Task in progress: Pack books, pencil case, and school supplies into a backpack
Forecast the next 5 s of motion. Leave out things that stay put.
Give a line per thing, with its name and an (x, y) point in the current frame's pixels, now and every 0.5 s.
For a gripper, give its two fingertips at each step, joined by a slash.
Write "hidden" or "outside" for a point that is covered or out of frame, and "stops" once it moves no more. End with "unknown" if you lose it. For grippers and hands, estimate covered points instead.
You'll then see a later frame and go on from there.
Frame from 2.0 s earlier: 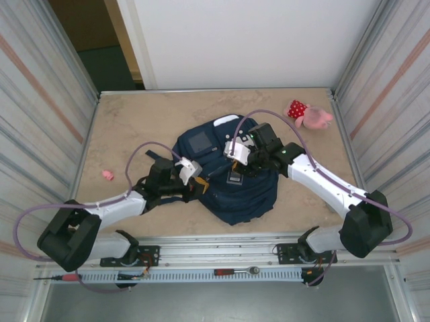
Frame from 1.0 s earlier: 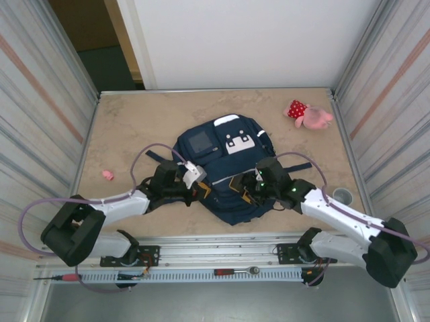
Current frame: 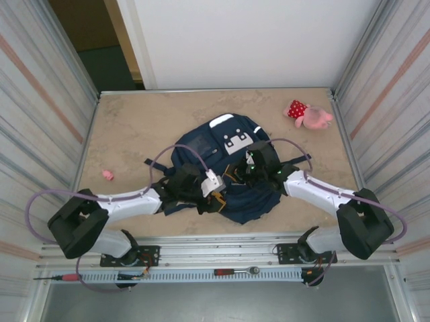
navy blue backpack: (228, 168) (228, 168) (227, 168) (227, 168) (226, 168) (225, 168) (221, 168) (216, 167) (211, 165) (208, 165) (204, 165)
left gripper: (225, 204)/(218, 212) (219, 199)/(216, 205) (221, 195)/(217, 201) (223, 191)/(218, 197) (225, 187)/(218, 194) (224, 185)/(217, 192) (216, 181)/(208, 189) (209, 187)/(204, 194) (205, 197)/(202, 203) (200, 189)/(196, 196) (194, 182)/(189, 189)
right gripper: (224, 173)/(236, 182) (228, 170)/(236, 173) (228, 177)/(234, 183) (228, 184)/(232, 193) (229, 188)/(231, 199) (239, 180)/(241, 191) (242, 178)/(244, 188) (231, 182)/(233, 192) (220, 185)/(223, 195) (227, 181)/(230, 191) (234, 176)/(237, 187)

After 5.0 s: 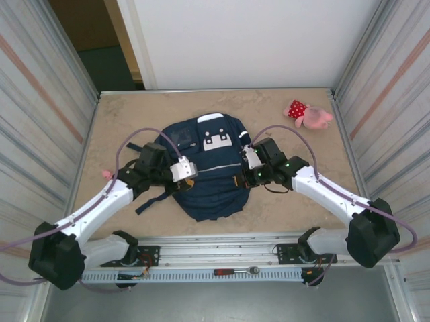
navy blue backpack: (204, 165) (204, 165) (203, 165) (199, 169) (197, 171) (197, 171) (198, 169) (198, 167) (199, 165) (198, 163) (220, 158)
left gripper: (194, 182)/(189, 189) (215, 189)/(213, 195) (218, 185)/(215, 189) (204, 186)/(199, 192) (197, 190)/(190, 197) (211, 193)/(205, 199) (208, 185)/(203, 193) (199, 175)/(195, 184) (190, 166)/(187, 176) (181, 172)/(180, 183) (199, 166)/(198, 177)
right gripper: (234, 176)/(237, 187) (233, 178)/(236, 188) (231, 179)/(234, 189) (228, 181)/(230, 191) (222, 184)/(225, 194) (221, 184)/(225, 195) (225, 174)/(228, 185) (229, 161)/(231, 172) (234, 148)/(234, 160) (227, 164)/(227, 175) (245, 166)/(243, 175)

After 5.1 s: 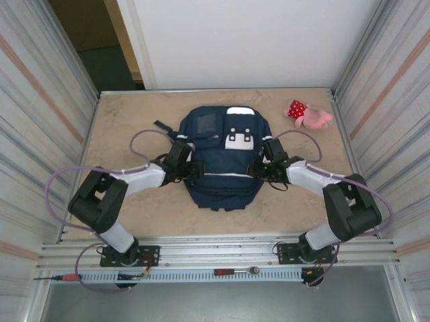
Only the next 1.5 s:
left gripper: (204, 164)/(203, 175) (188, 142)/(188, 155) (161, 168)/(161, 184) (155, 152)/(155, 166)
right gripper: (249, 165)/(247, 174) (259, 142)/(255, 154) (288, 157)/(285, 169) (280, 152)/(279, 164)

